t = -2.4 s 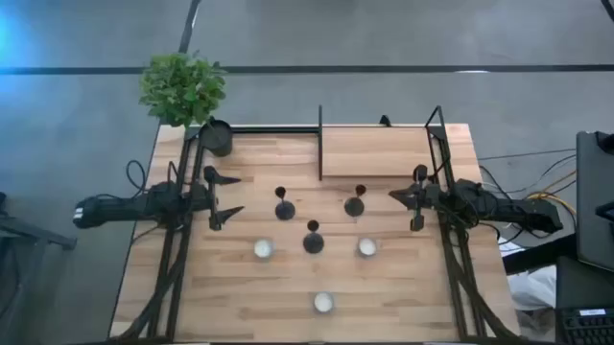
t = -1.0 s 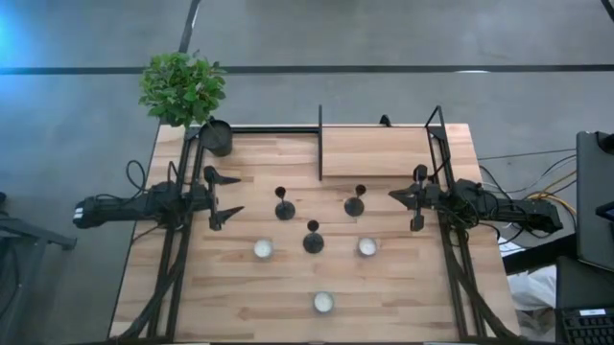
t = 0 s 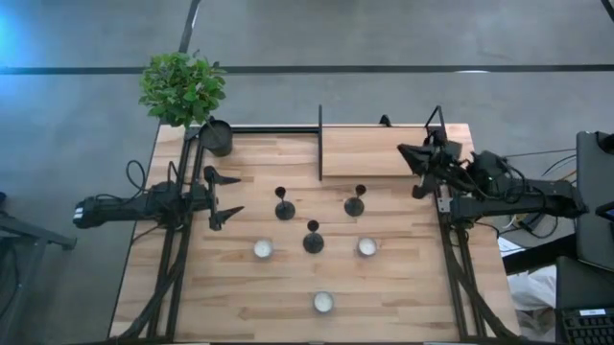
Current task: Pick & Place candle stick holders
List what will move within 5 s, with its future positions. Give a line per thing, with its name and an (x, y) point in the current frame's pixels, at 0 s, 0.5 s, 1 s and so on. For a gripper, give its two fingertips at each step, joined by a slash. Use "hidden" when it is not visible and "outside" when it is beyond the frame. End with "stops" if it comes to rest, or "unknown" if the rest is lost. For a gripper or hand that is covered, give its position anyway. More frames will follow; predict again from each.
robot's right gripper: (394, 147)/(394, 147) (372, 145)/(374, 142) (378, 154)/(384, 145) (380, 164)/(384, 156) (382, 185)/(385, 178) (377, 197)/(380, 192) (367, 207)/(370, 203) (364, 208)/(366, 205) (364, 207)/(365, 205) (363, 207)/(365, 203) (356, 202)/(360, 197)

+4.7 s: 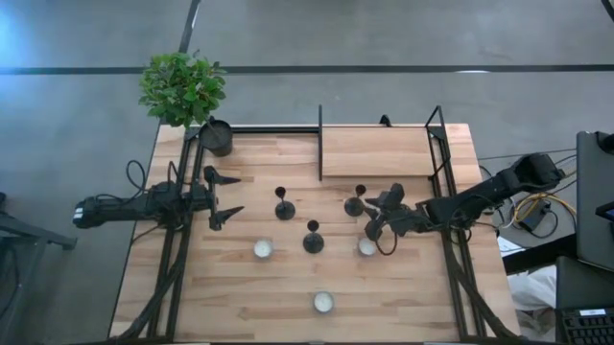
black candlestick holder: (356, 202) (356, 202) (356, 202) (357, 201) (388, 165) (402, 140) (388, 132) (372, 126) (356, 119) (346, 119) (338, 120)
robot's right gripper: (360, 205)/(363, 200) (354, 200)/(357, 195) (353, 194)/(355, 192) (355, 193)/(355, 193) (394, 154)/(394, 154) (410, 135)/(410, 135) (390, 125)/(390, 125) (374, 122)/(374, 122) (356, 111)/(356, 111) (339, 107)/(339, 107) (335, 110)/(335, 110)

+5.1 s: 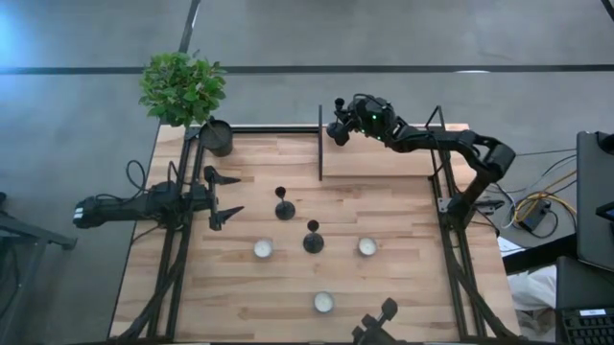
robot's right gripper: (335, 111)/(335, 111) (336, 111)/(336, 111) (333, 114)/(333, 114) (331, 115)/(331, 114) (332, 117)/(332, 117) (332, 118)/(332, 118) (332, 119)/(332, 119) (330, 121)/(333, 116) (330, 125)/(337, 116) (352, 129)/(362, 116) (383, 147)/(389, 132)

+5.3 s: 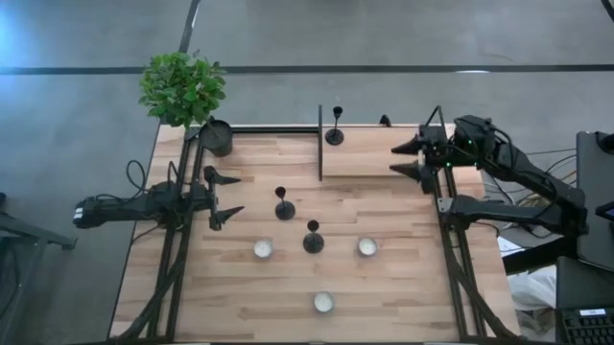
black candlestick holder: (313, 239) (313, 239) (313, 239) (313, 239) (313, 239) (313, 239) (314, 239) (327, 221) (352, 176) (355, 149) (355, 136)
robot's right gripper: (389, 169)/(389, 154) (366, 210)/(362, 197) (343, 230)/(342, 216) (325, 240)/(324, 227) (315, 242)/(314, 230) (311, 238)/(310, 226) (310, 231)/(310, 230) (325, 212)/(325, 212) (359, 161)/(359, 161) (359, 137)/(359, 137) (354, 122)/(354, 122)

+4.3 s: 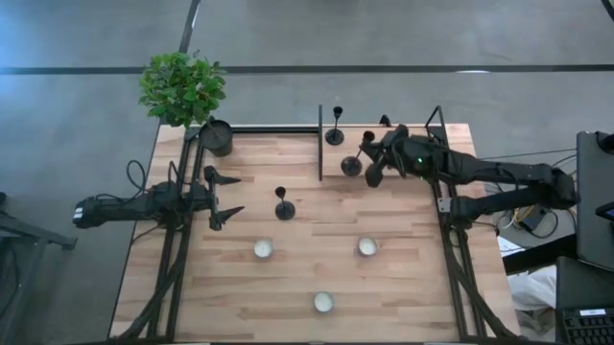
black candlestick holder: (356, 157) (354, 137) (356, 134) (357, 131) (357, 131) (353, 136) stops
robot's right gripper: (360, 146)/(360, 146) (356, 124)/(356, 124) (356, 120)/(356, 120) (358, 115)/(358, 115) (359, 118)/(359, 118) (355, 121)/(355, 121) (355, 124)/(355, 124) (355, 126)/(355, 125) (353, 128)/(358, 123) (379, 140)/(386, 130) (395, 152)/(401, 144)

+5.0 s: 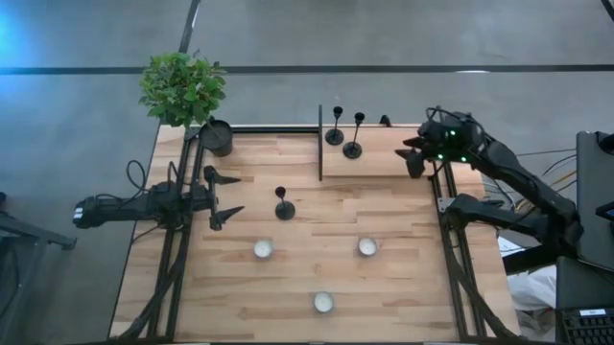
robot's left gripper: (242, 182)/(245, 208) (242, 183)/(243, 201) (242, 184)/(240, 195) (241, 178)/(241, 190) (260, 187)/(262, 211) (258, 189)/(260, 211) (259, 195)/(262, 217) (269, 195)/(274, 217) (277, 193)/(283, 213) (285, 194)/(290, 210) (288, 201)/(288, 202)
robot's right gripper: (395, 152)/(401, 144) (398, 156)/(401, 151) (398, 154)/(399, 152) (397, 155)/(400, 151) (396, 164)/(399, 158) (392, 183)/(391, 181) (383, 194)/(383, 194) (378, 198)/(378, 198) stops

